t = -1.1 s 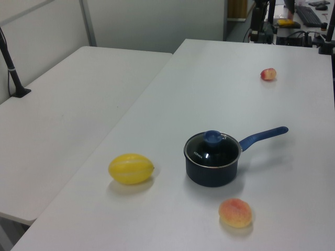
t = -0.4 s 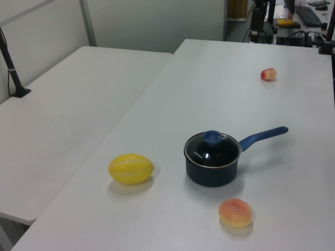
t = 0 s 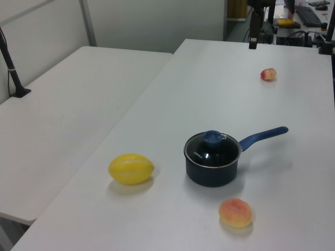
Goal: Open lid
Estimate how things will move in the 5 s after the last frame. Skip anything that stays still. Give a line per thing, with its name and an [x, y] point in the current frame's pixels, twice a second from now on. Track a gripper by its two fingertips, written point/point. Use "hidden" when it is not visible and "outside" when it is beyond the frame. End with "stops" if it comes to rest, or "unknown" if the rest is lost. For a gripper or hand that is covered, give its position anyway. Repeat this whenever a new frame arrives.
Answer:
gripper: [255, 39]/[252, 49] [236, 64]/[234, 75] [220, 88]/[217, 99] [215, 111]/[216, 124] [214, 123]/[215, 137] [214, 125]/[215, 141] [214, 130]/[215, 146] [212, 132]/[213, 147] [211, 134]/[212, 147] [211, 134]/[212, 147] [211, 129]/[212, 142]

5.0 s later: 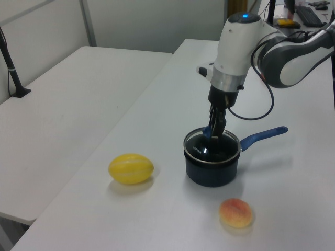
glass pot lid with blue knob: [212, 144] [221, 123] [238, 100] [258, 81] [271, 87] [276, 106] [270, 115] [265, 122] stops
gripper: [211, 129]/[212, 142] [219, 110]/[219, 121] [237, 85]/[236, 96] [254, 68]/[255, 77] [267, 75]/[268, 84] [272, 95]/[273, 104] [266, 105]/[267, 115] [265, 111]/[266, 120] [266, 110]/[266, 121] [264, 85]/[261, 98] [269, 44]/[263, 55]

